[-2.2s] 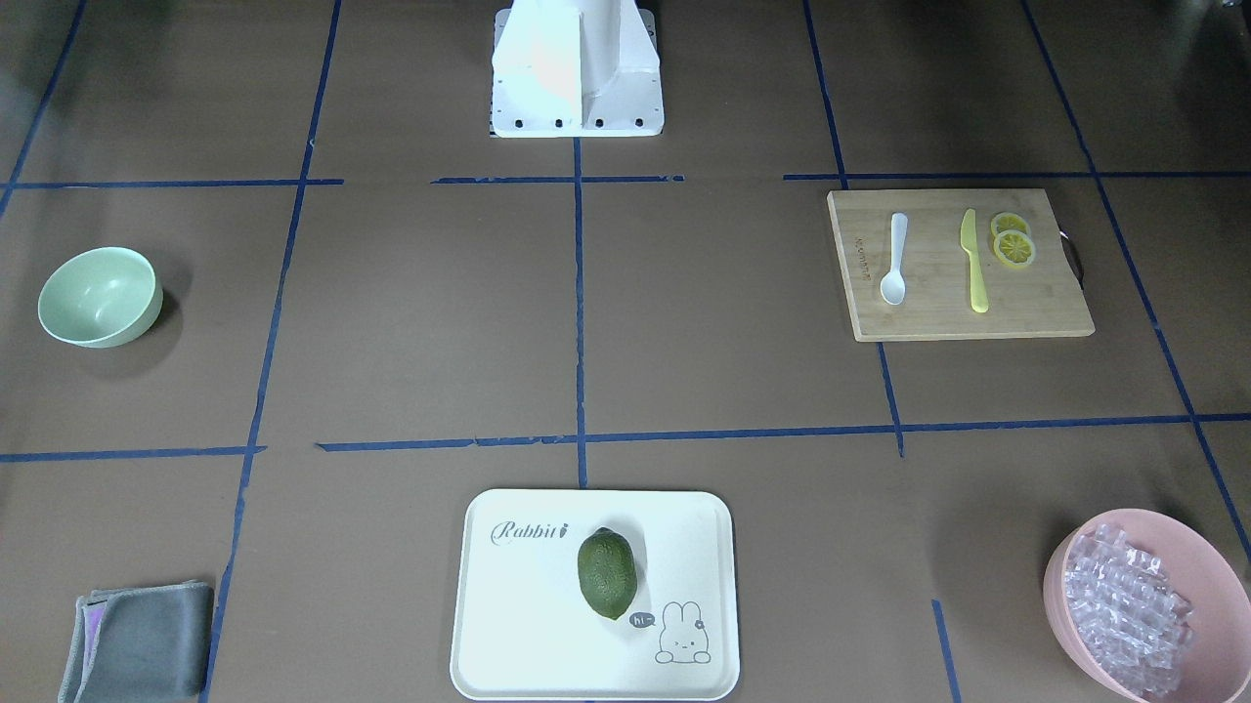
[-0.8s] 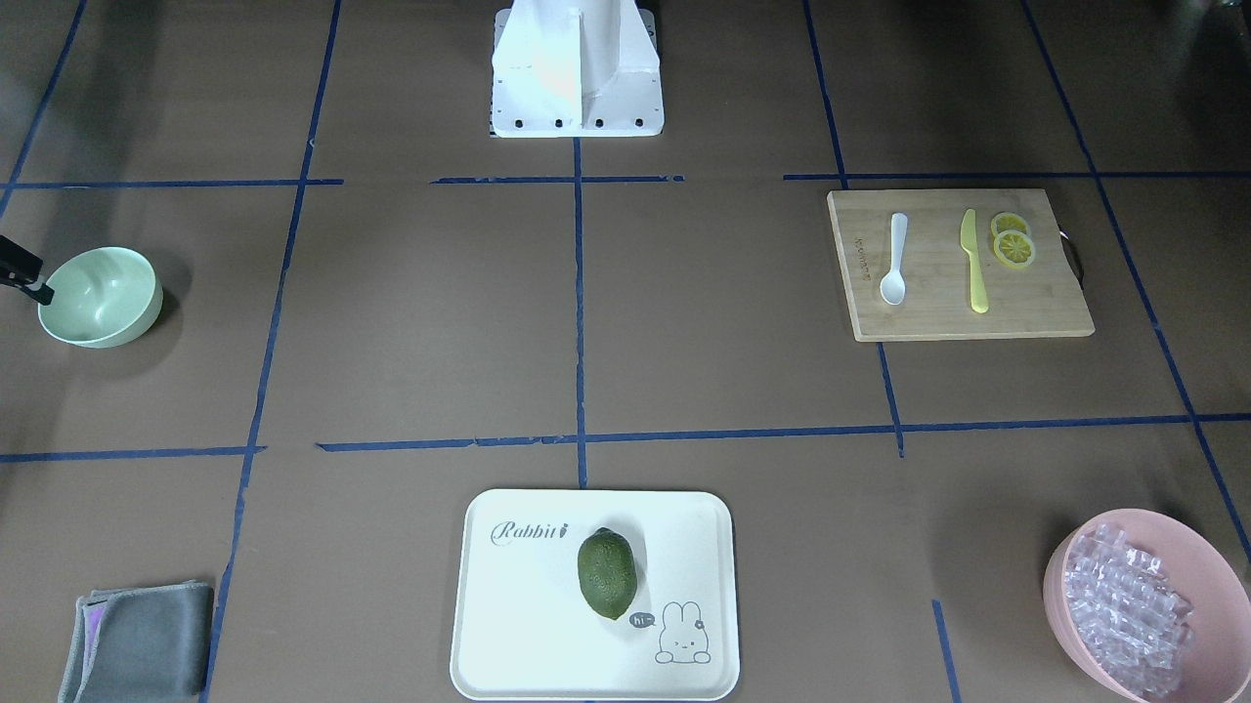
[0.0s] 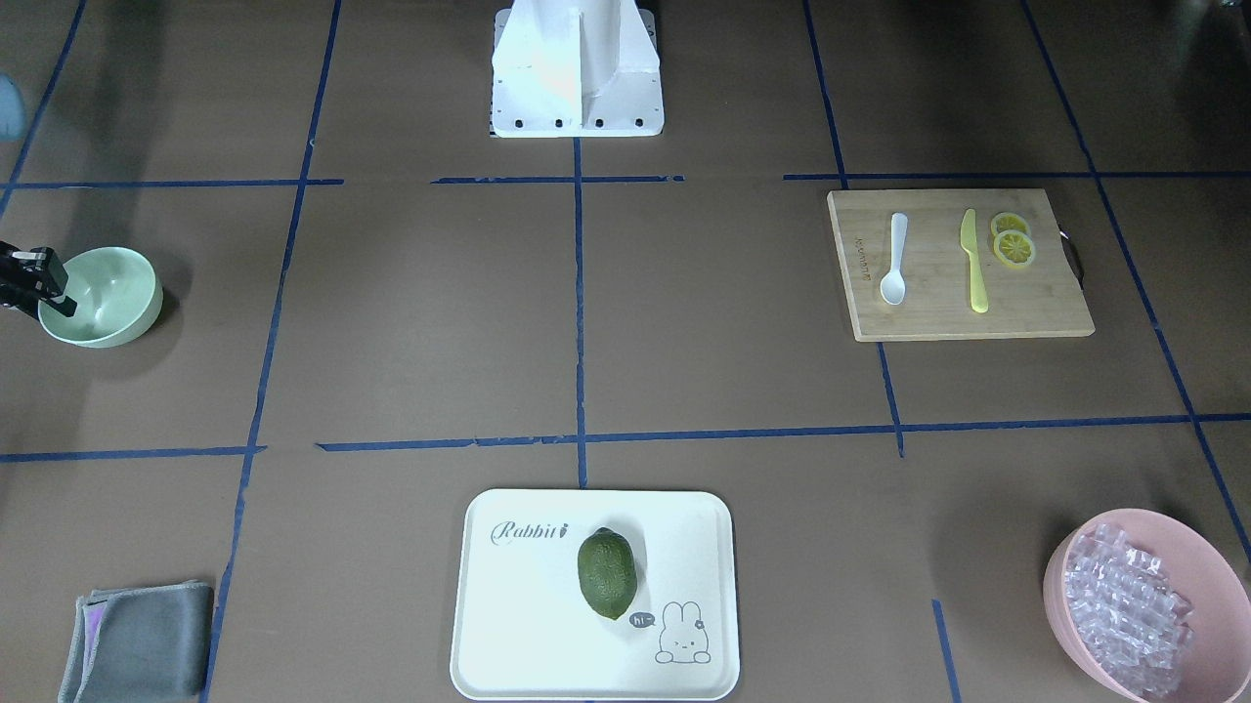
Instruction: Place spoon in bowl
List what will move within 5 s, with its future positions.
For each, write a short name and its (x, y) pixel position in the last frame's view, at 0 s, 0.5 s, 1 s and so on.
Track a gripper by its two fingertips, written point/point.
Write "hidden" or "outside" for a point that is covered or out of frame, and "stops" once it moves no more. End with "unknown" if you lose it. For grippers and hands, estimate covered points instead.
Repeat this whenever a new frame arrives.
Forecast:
mint green bowl: (100, 297) (147, 294) (263, 297) (421, 295) (537, 301) (582, 305) stops
robot's right gripper: (68, 315)/(60, 316) (92, 307)/(89, 308) (214, 307)/(211, 307) (404, 297)/(401, 296) (526, 298)/(523, 297) (541, 298)/(538, 298) (547, 295)/(540, 294) (551, 304)/(493, 298) (399, 357)/(316, 359) (140, 379)/(44, 400) outside

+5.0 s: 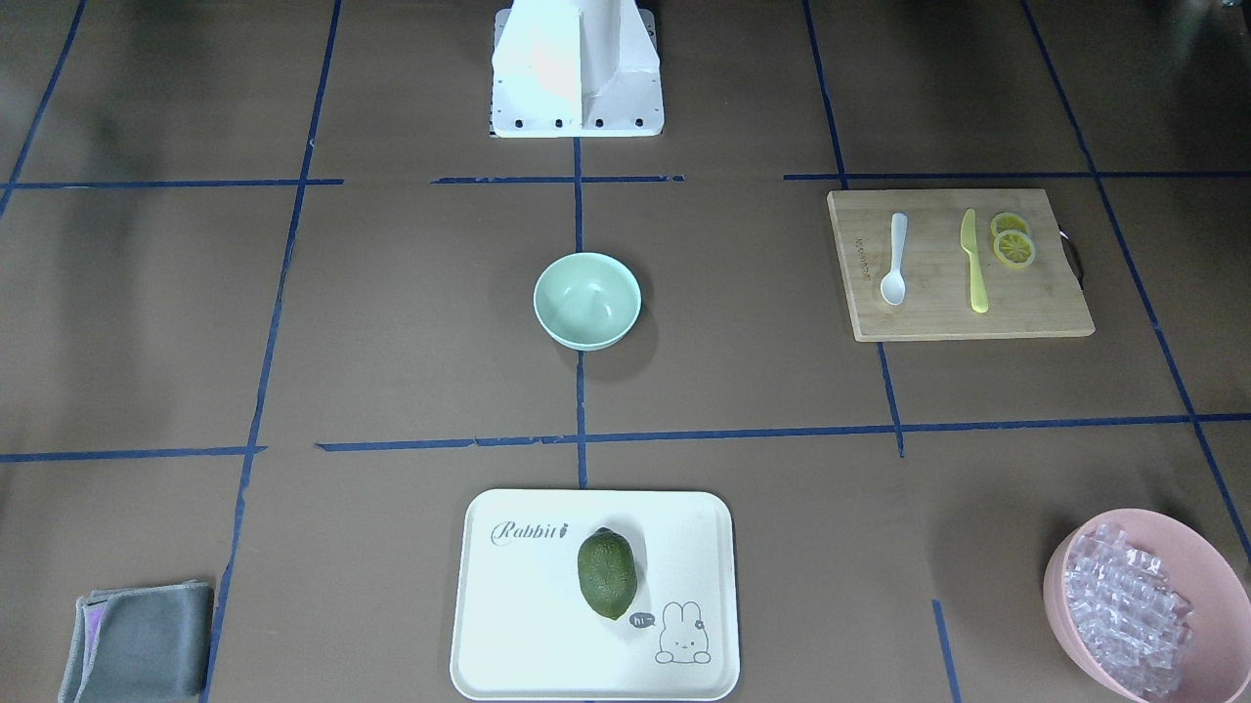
white plastic spoon: (895, 262) (895, 262) (895, 262) (895, 262) (895, 262) (895, 262) (895, 262) (895, 262) (888, 261) (878, 260) (828, 269)
robot's left gripper: outside outside/(1197, 280) (1094, 302)/(1023, 282) (995, 295)/(928, 277) (951, 279)/(888, 258) (941, 274)/(880, 254) (934, 271)/(874, 251) (919, 269)/(878, 255) (900, 264)/(889, 260) (885, 261)/(874, 257) (807, 270)/(796, 266)

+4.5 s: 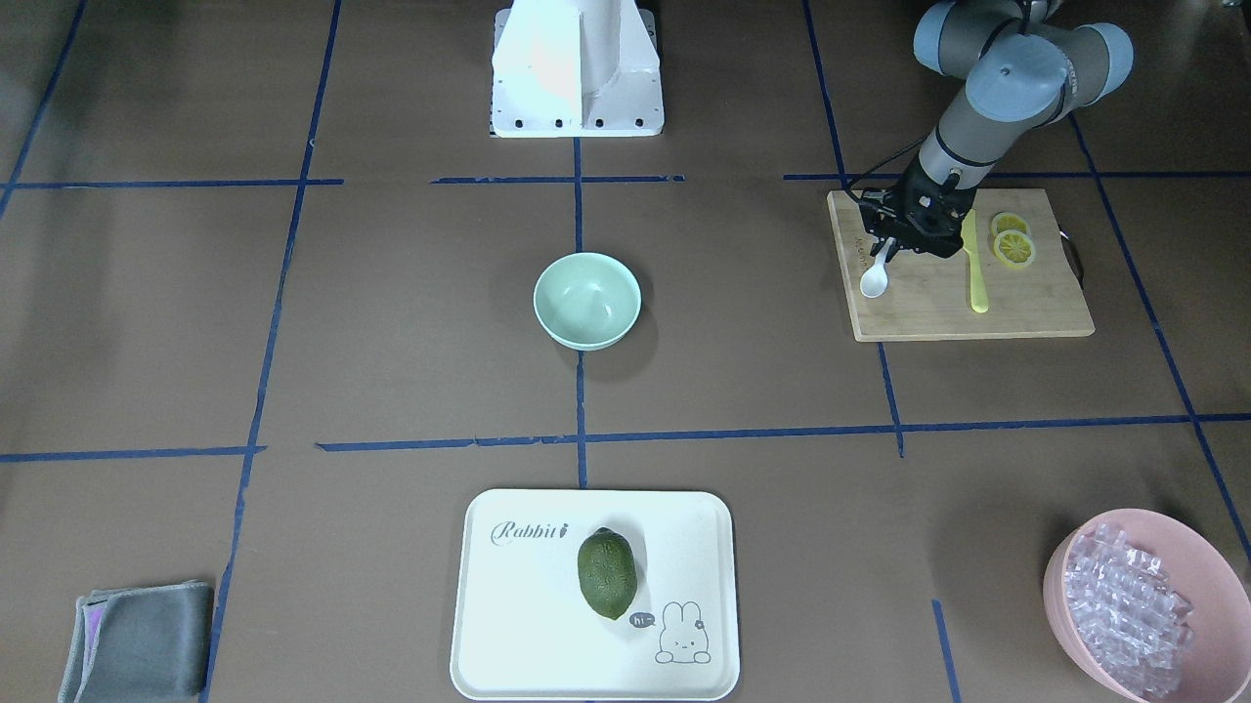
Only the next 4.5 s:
white plastic spoon: (882, 260) (832, 268) (726, 272) (610, 275) (599, 283) stops
robot's left gripper: (887, 261)/(877, 257) (816, 270)/(806, 266) (683, 265)/(671, 262) (608, 268)/(596, 266) (625, 266)/(567, 256) (710, 288)/(643, 274) (927, 335)/(856, 311) (1211, 311)/(1133, 288) outside outside

